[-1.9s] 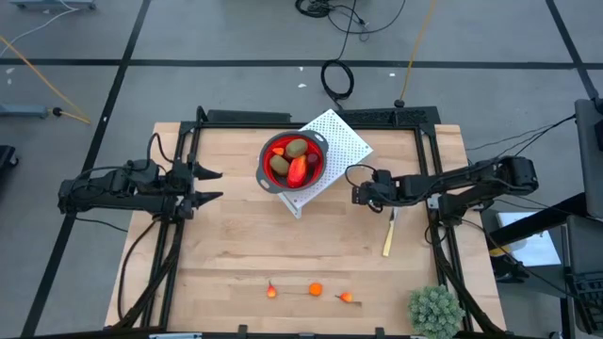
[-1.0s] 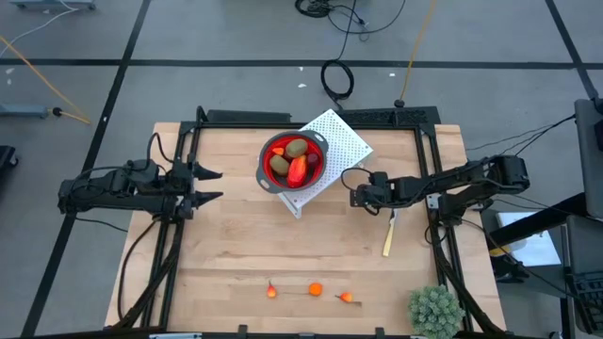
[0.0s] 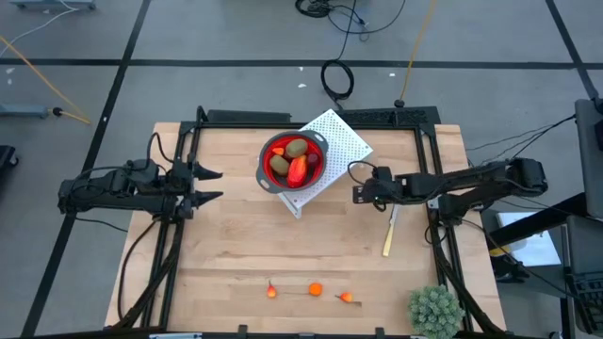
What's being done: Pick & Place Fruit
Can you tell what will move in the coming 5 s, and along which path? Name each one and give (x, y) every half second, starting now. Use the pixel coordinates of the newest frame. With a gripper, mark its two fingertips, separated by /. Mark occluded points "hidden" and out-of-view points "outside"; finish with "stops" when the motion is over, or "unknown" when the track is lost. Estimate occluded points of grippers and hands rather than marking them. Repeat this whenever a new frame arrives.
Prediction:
small orange pepper: hidden (363, 189) (359, 177) (358, 171) (360, 158) (361, 156) (355, 160) (347, 162) (335, 159) (318, 158) (302, 169)
robot's left gripper: (224, 176)/(224, 193) (224, 176)/(224, 193) (224, 176)/(224, 193) (224, 181)/(223, 198) (219, 174)/(220, 191) (209, 168)/(211, 185) stops
robot's right gripper: (361, 193)/(366, 193) (357, 182)/(360, 182) (353, 171)/(355, 170) (353, 166)/(354, 164) (356, 157)/(357, 153) (357, 154)/(358, 149) (349, 161)/(351, 154) (341, 162)/(343, 155) (331, 160)/(333, 152) (310, 161)/(312, 153) (297, 171)/(298, 164)

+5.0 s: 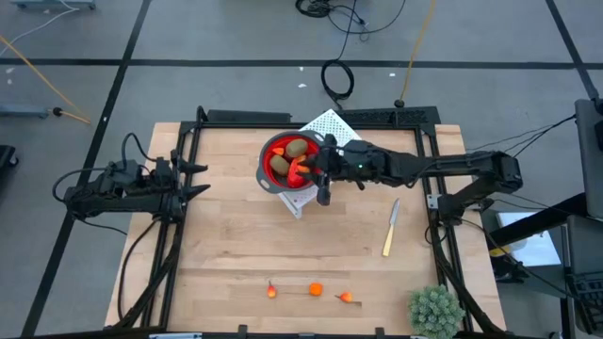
robot's left gripper: (209, 169)/(211, 185) (209, 169)/(211, 185) (209, 169)/(211, 185) (209, 169)/(211, 185) (210, 169)/(211, 186) (210, 169)/(211, 186) (210, 169)/(211, 186) (210, 169)/(211, 186) (207, 165)/(208, 181) (201, 158)/(199, 174) (229, 162)/(228, 177)
robot's right gripper: (297, 171)/(298, 164) (301, 172)/(303, 165) (301, 174)/(302, 167) (300, 178)/(301, 171) (297, 178)/(298, 171) (298, 176)/(299, 169) (298, 179)/(300, 169) (328, 191)/(328, 191) (342, 210)/(342, 210) (354, 218)/(354, 218) (375, 213)/(375, 213)

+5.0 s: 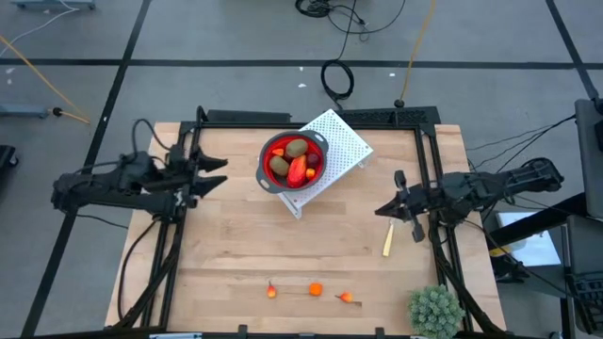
robot's left gripper: (229, 162)/(228, 177) (251, 164)/(254, 179) (258, 182)/(264, 197) (261, 225)/(271, 236) (258, 255)/(272, 262) (264, 253)/(278, 258) (274, 281)/(289, 281) (265, 299)/(282, 296) (260, 307)/(277, 302) (263, 295)/(280, 291) (264, 295)/(281, 292)
robot's right gripper: (375, 213)/(375, 213) (392, 213)/(392, 213) (400, 209)/(400, 209) stops

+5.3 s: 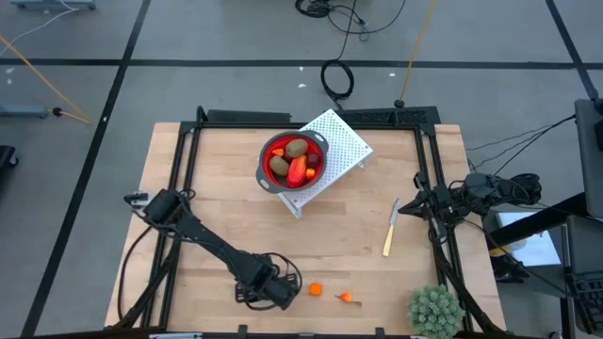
small red-orange pepper with stem: hidden hidden hidden hidden hidden hidden hidden hidden (305, 286) (307, 312) (295, 315)
robot's left gripper: (263, 296)/(280, 293) (261, 295)/(278, 293) (260, 294)/(277, 293) (265, 291)/(276, 290) (263, 293)/(274, 293) (263, 293)/(274, 293) (266, 293)/(272, 292) (283, 271)/(288, 273) (312, 285)/(313, 292) (308, 316)/(305, 328) (296, 327)/(291, 337)

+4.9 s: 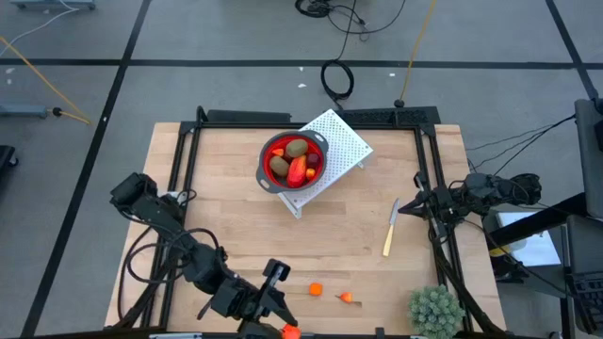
small red-orange pepper with stem: (291, 332) (313, 248) (317, 219) (318, 202) (305, 176) (294, 162) (286, 156) (279, 151) stops
robot's left gripper: (294, 332)/outside (316, 252)/(314, 259) (320, 223)/(319, 225) (321, 205)/(324, 206) (308, 181)/(313, 182) (293, 163)/(297, 165) (283, 156)/(287, 159) (273, 152)/(278, 155) (276, 153)/(280, 156) stops

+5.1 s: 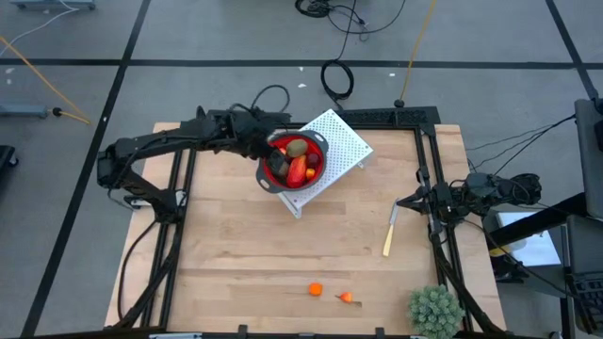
robot's left gripper: (273, 149)/(282, 157) (266, 163)/(275, 168) (266, 195)/(274, 204) (275, 239)/(281, 252) (283, 267)/(290, 280) (299, 280)/(310, 287) (309, 289)/(320, 292) (310, 280)/(321, 282) (311, 282)/(322, 283) (315, 277)/(325, 284) (308, 255)/(316, 267)
robot's right gripper: (396, 204)/(396, 204) (396, 204)/(396, 204) (396, 204)/(396, 204) (396, 204)/(396, 204) (396, 204)/(396, 204) (396, 204)/(396, 204) (396, 205)/(396, 205) (396, 205)/(396, 205) (396, 205)/(396, 205) (397, 204)/(397, 204) (387, 222)/(387, 222)

